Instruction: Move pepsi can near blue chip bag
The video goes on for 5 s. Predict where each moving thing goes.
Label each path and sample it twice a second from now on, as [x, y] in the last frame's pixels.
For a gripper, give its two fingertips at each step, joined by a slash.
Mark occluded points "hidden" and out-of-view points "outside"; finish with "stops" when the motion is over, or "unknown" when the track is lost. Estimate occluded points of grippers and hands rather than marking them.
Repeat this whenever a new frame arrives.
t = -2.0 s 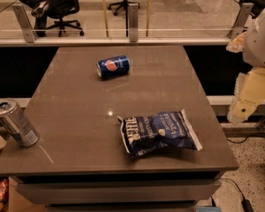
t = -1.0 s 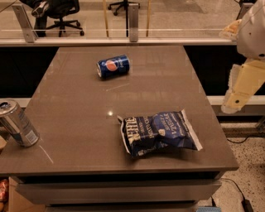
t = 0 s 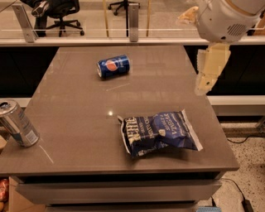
robot gripper: [200, 93]/[178, 20] [182, 84]/[157, 18] [166, 79]/[141, 19] [154, 77]/[130, 21] [146, 79]/[125, 25] [138, 81]/[120, 29] [130, 86]/[118, 37] [130, 87]/[118, 38] [131, 87]/[118, 38] [130, 87]/[116, 40] [130, 86]/[116, 41]

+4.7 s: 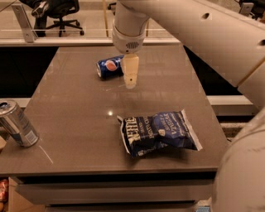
blue Pepsi can: [113, 67] [113, 67] [113, 67] [113, 67] [113, 67] [113, 67] [113, 67] [113, 67] [113, 67] [111, 72] [111, 72]
robot gripper: [130, 87]/[116, 41] [130, 85]/[115, 41] [130, 84]/[114, 40] [130, 83]/[113, 40] [128, 84]/[112, 41] [125, 85]/[112, 45] [122, 87]/[113, 49] [121, 90]/[113, 53] [120, 91]/[114, 56] [119, 85]/[115, 65] [119, 82]/[116, 66]

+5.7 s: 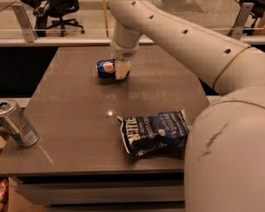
blue Pepsi can: [113, 69] [116, 66] [117, 64] [114, 64] [111, 65] [109, 67] [105, 74] [102, 85] [101, 99] [104, 109] [106, 117]
robot gripper: [120, 79]/[117, 63] [124, 76]/[119, 60] [125, 75]/[118, 58] [123, 75]/[115, 58] [121, 77]/[111, 59] [120, 78]/[109, 60] [117, 85]/[105, 67] [116, 95]/[102, 77] [117, 108]/[101, 91] [120, 119]/[104, 101] [121, 127]/[106, 109]

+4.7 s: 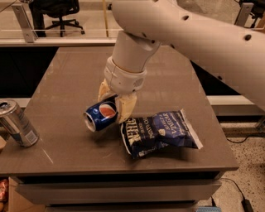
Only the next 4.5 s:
blue Pepsi can: [104, 113] [106, 117] [106, 117] [108, 113] [110, 112] [111, 111] [113, 112] [113, 113] stops
robot gripper: [121, 123]/[104, 104] [121, 127]/[106, 109] [121, 127]/[106, 109] [123, 124]/[108, 105] [124, 123]/[109, 104] [126, 122]/[111, 104] [127, 123]/[112, 104] [127, 123]/[113, 105] [129, 123]/[112, 105] [130, 123]/[112, 104]

